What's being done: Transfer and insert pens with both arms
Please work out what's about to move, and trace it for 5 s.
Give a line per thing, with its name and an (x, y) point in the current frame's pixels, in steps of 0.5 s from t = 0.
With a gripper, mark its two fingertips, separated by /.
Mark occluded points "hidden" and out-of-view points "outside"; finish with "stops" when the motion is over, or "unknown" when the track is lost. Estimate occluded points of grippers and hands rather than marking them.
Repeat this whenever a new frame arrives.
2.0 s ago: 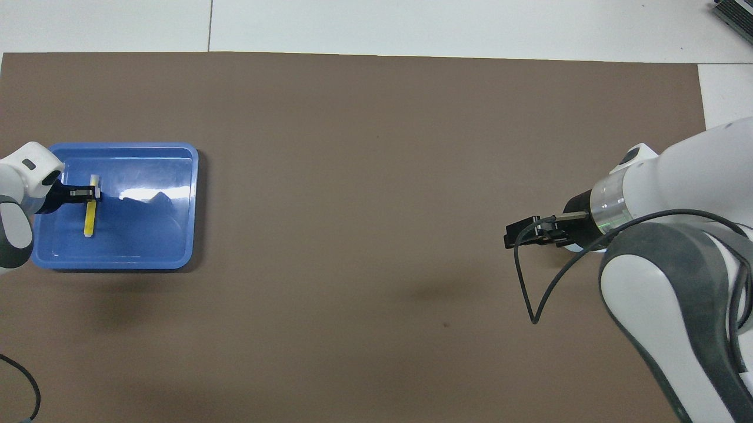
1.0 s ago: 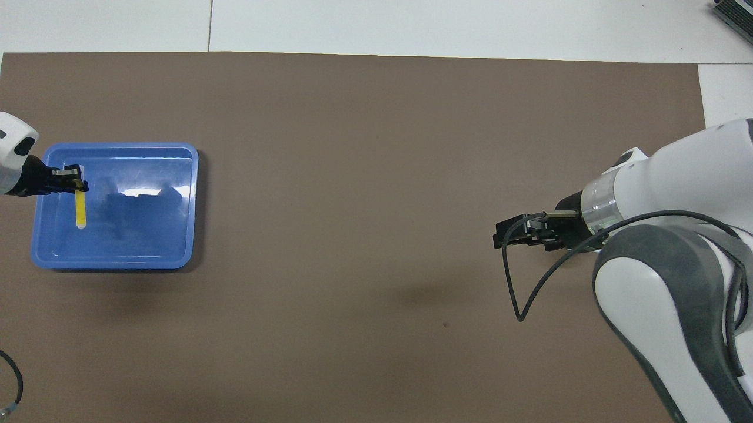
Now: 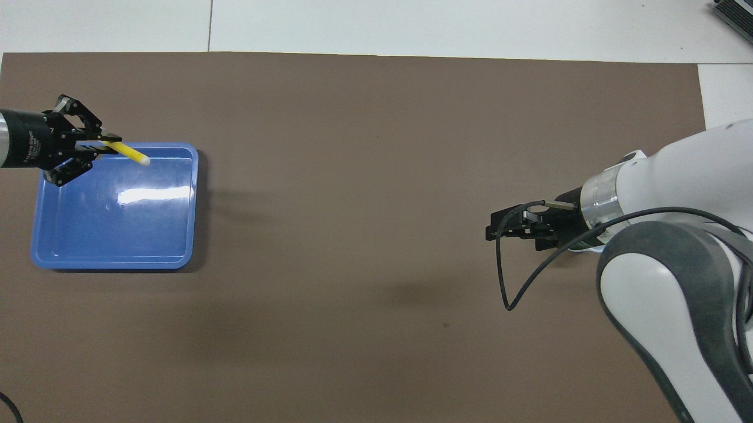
yellow pen: (122, 150) (158, 144) (208, 170) (257, 201) (274, 208) (279, 212) (280, 213) (280, 213) (281, 215) (298, 220) (361, 231)
robot's left gripper: (117, 145)/(115, 154) (155, 140)/(156, 150) (204, 174)/(205, 184) (249, 200)/(250, 210) (266, 207)/(268, 217) (272, 210)/(274, 220) (273, 210)/(275, 221) (275, 213)/(277, 223) (275, 210)/(278, 224) (266, 186)/(275, 245) (248, 199)/(233, 255)
robot's right gripper: (536, 244)/(490, 235) (493, 226)/(452, 206) (437, 211)/(402, 178) (386, 213)/(354, 174) (346, 226)/(310, 190) (317, 235)/(280, 201) (308, 224)/(285, 203) (296, 214)/(289, 207) (297, 213)/(290, 206) (308, 214)/(301, 208) (394, 223)/(385, 221)

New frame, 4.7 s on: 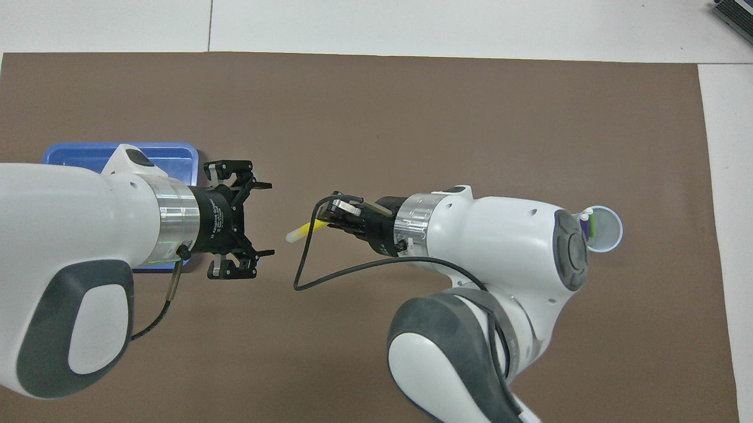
yellow pen: (314, 227) (390, 233) hidden hidden hidden hidden (585, 231) stops
robot's left gripper: (267, 189)/(270, 249) (226, 204)/(201, 256) (162, 219)/(120, 253) (98, 222)/(45, 240) (61, 197)/(0, 214) (79, 188)/(17, 202) (78, 180)/(15, 193) (89, 177)/(26, 183) stops
robot's right gripper: (332, 219)/(324, 215) (426, 228)/(417, 229) (535, 227)/(527, 233) (603, 214)/(598, 222) (598, 214)/(592, 221) (600, 210)/(587, 228) (639, 192)/(600, 230) (656, 228)/(602, 253) (638, 227)/(583, 250) (644, 219)/(589, 241) (641, 209)/(587, 229)

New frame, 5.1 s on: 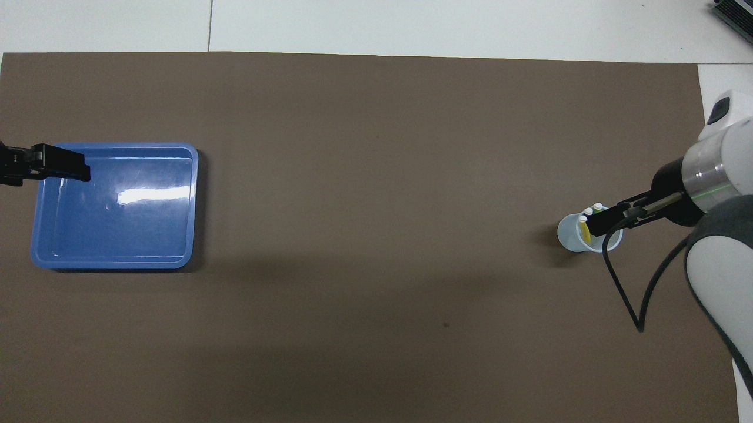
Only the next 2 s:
robot's right gripper: (647, 207)/(593, 226) (664, 210)/(606, 227) (678, 213)/(618, 227) (705, 214)/(644, 224) (704, 214)/(642, 224)

